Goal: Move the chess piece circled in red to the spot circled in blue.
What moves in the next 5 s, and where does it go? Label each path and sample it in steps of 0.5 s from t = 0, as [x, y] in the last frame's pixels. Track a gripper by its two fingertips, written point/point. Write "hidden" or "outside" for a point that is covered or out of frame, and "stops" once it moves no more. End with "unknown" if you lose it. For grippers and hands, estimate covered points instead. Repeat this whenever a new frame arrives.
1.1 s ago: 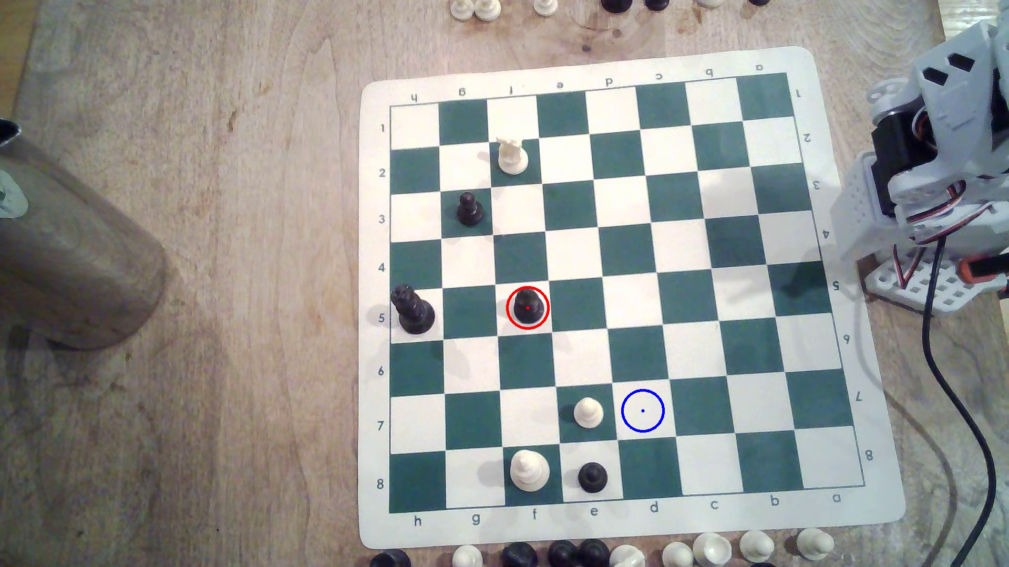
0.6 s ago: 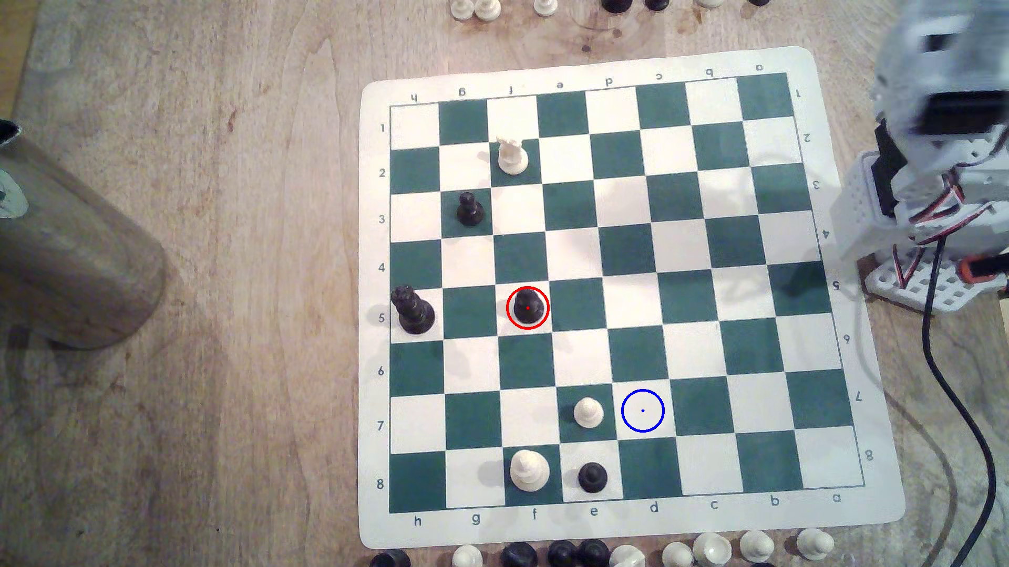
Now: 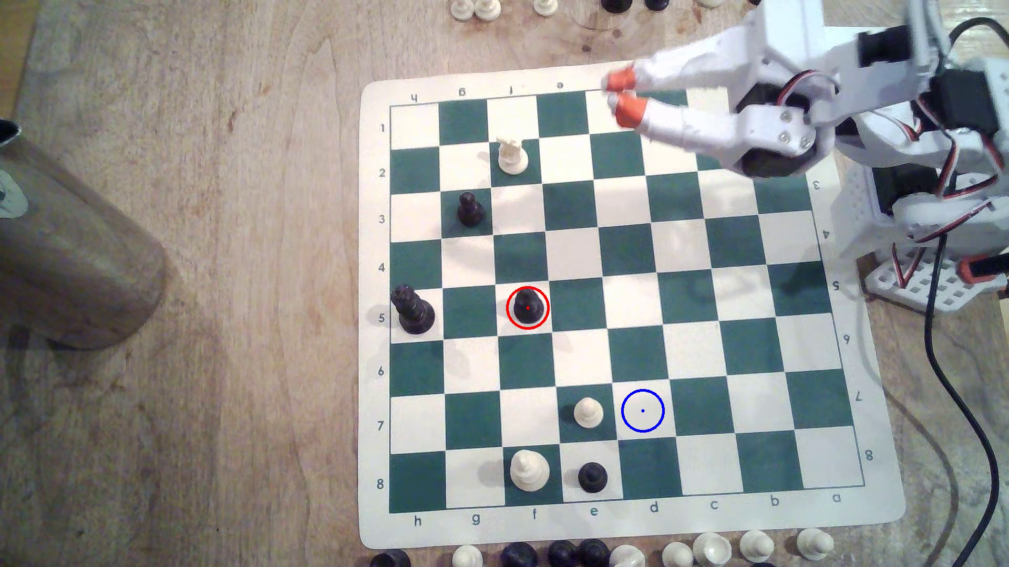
black chess bishop: [528, 306] [528, 306] [528, 306] [528, 306] [528, 306] [528, 306] [528, 306] [528, 306] [528, 306] [537, 311] [585, 345]
gripper: [612, 87]/[612, 89] [567, 187]/[572, 207] [581, 259]/[587, 281] [570, 281]/[577, 305] [547, 292]/[553, 317] [548, 285]/[553, 311] [517, 284]/[522, 311] [514, 282]/[518, 306] [519, 288]/[522, 303] [509, 284]/[511, 294] [590, 332]/[594, 343]

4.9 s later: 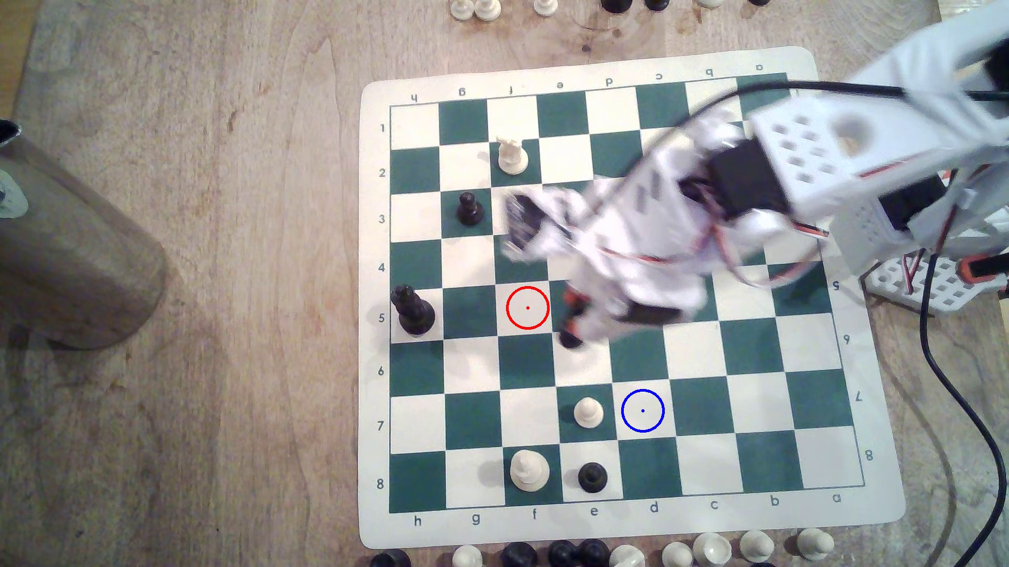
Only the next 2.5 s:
black chess bishop: [572, 331] [637, 403] [644, 404] stops
gripper: [564, 311]/[567, 322] [630, 390]/[636, 400] [632, 392]/[638, 402] [636, 392]/[642, 402] [637, 393]/[656, 427] [659, 360]/[685, 407]

